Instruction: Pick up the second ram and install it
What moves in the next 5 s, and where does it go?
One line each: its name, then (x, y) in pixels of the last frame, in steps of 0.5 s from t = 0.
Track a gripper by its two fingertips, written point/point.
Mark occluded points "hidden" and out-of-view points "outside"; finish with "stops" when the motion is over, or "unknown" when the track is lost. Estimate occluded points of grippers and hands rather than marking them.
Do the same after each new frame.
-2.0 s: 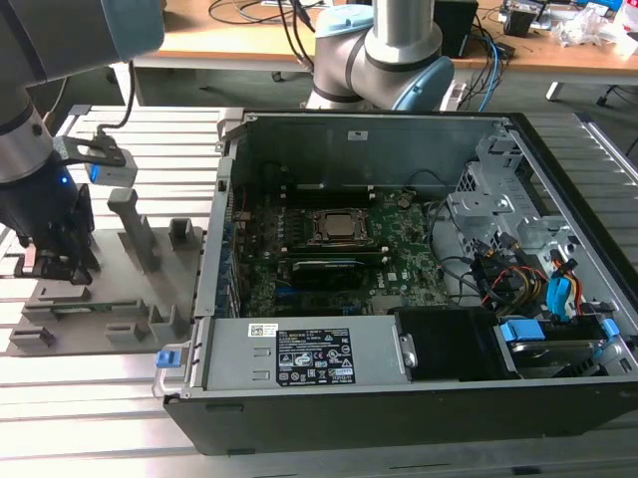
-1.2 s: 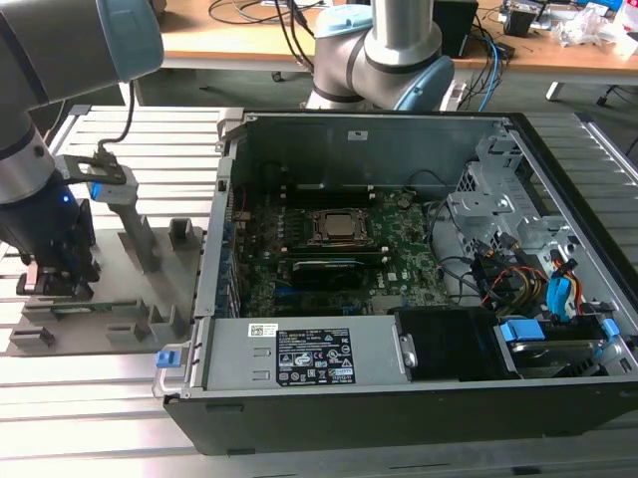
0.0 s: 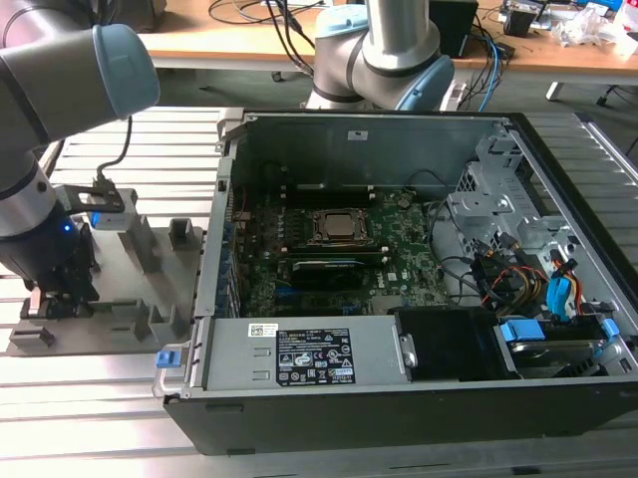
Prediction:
green RAM stick: (83, 309) (83, 309) (83, 308) (83, 308) (83, 308) (82, 307) (81, 306) (79, 303) (77, 301) (74, 298) (72, 296)
gripper: (90, 312)/(86, 326) (90, 313)/(86, 327) (89, 318)/(88, 321) (89, 318)/(88, 321) (89, 318)/(88, 320) (89, 318)/(88, 320) (88, 316)/(87, 319) (86, 313)/(85, 316) (84, 311)/(83, 314) stops

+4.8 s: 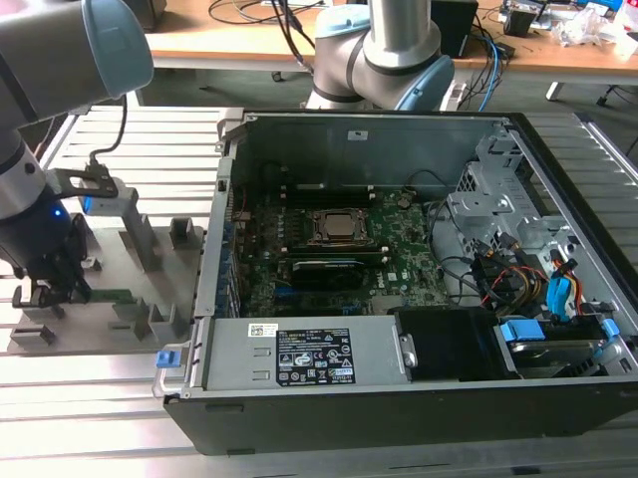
green RAM stick: (73, 297) (71, 294) (68, 290) (64, 286) (60, 281) (57, 277) (52, 271) (49, 266) (45, 260) (40, 253) (34, 246)
gripper: (82, 308)/(81, 311) (80, 305)/(79, 308) (77, 301)/(76, 304) (75, 298)/(74, 300) (71, 293)/(71, 296) (69, 290)/(68, 293) (65, 284)/(64, 287) (62, 280)/(61, 283) (57, 273)/(56, 276) (53, 268)/(52, 271) (49, 263)/(48, 266)

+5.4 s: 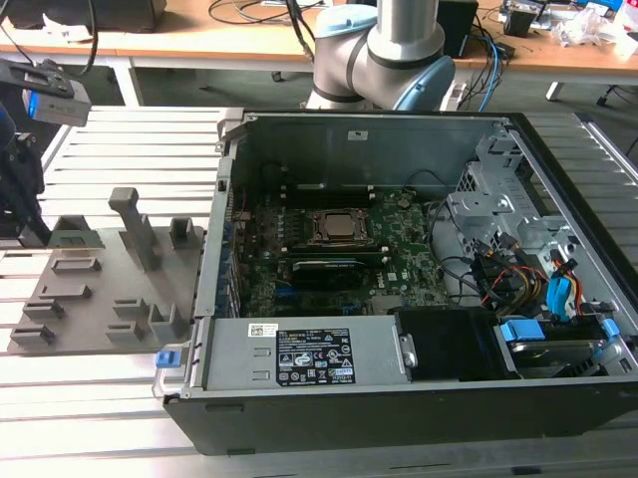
green RAM stick: (30, 240) (23, 231) (16, 222) (11, 215) (5, 208) (0, 195) (0, 188) (0, 184) (5, 184) (18, 184) (40, 184)
gripper: (44, 255)/(42, 258) (37, 245)/(35, 248) (32, 238)/(30, 241) (28, 233)/(27, 236) (23, 227)/(22, 230) (15, 216)/(14, 219) (9, 206)/(7, 209) (8, 206)/(7, 209) (20, 205)/(18, 208) (36, 205)/(35, 208) (59, 204)/(58, 207)

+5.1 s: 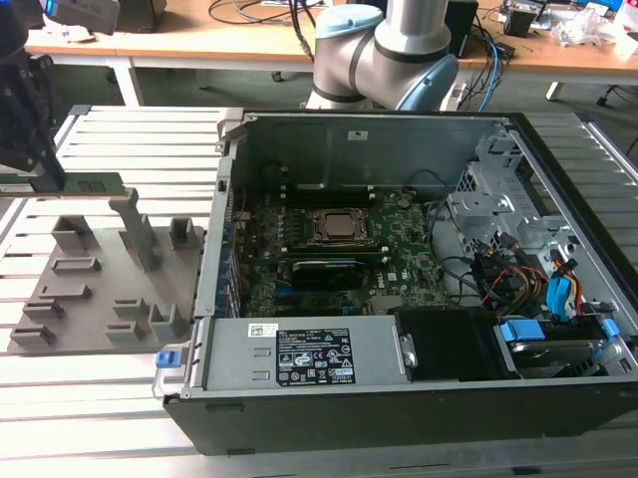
green RAM stick: (44, 184) (64, 184) (79, 184) (94, 184) (111, 184) (127, 184) (143, 184) (159, 184) (176, 184) (201, 184) (223, 184)
gripper: (62, 204)/(61, 207) (81, 204)/(80, 207) (96, 204)/(94, 206) (110, 203)/(109, 206) (123, 203)/(122, 206) (135, 203)/(135, 205) (149, 202)/(149, 205) (167, 202)/(167, 205) (184, 201)/(183, 204) (209, 201)/(209, 203) (233, 200)/(233, 202)

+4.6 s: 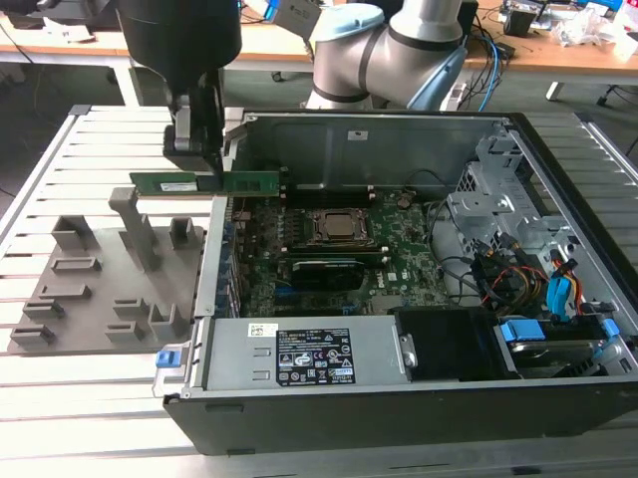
green RAM stick: (205, 184) (228, 183) (251, 183) (270, 182) (282, 182) (295, 182) (318, 182) (338, 182) (356, 181) (374, 180) (389, 179)
gripper: (214, 200)/(213, 203) (238, 199)/(237, 202) (257, 199)/(256, 201) (272, 198)/(272, 201) (287, 197)/(287, 200) (299, 197)/(299, 200) (320, 196)/(320, 199) (338, 196)/(339, 199) (359, 195)/(360, 198) (389, 194)/(389, 196) (388, 191)/(388, 194)

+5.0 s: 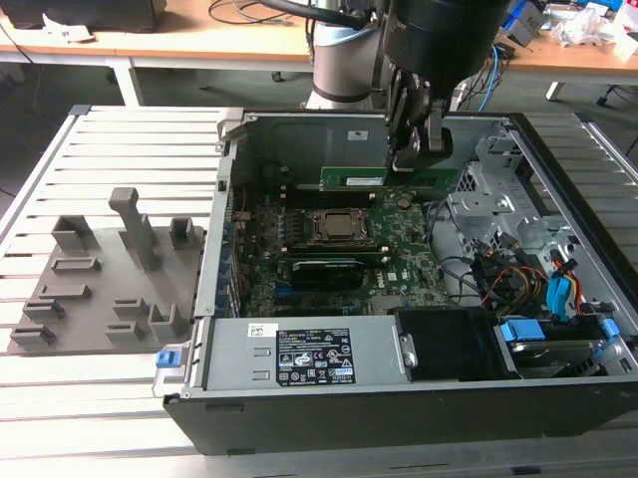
green RAM stick: (389, 179) (385, 173) (382, 170) (380, 170) (379, 173) (378, 177) (376, 180) (375, 183) (374, 186) (373, 189) (372, 191)
gripper: (388, 191)/(388, 194) (385, 183)/(386, 186) (381, 178)/(382, 180) (378, 182)/(379, 184) (376, 189)/(377, 191) (376, 191)/(376, 194) (376, 191)/(376, 194) (375, 194)/(376, 196) (374, 196)/(375, 199) (374, 198)/(375, 200) (373, 202)/(373, 204)

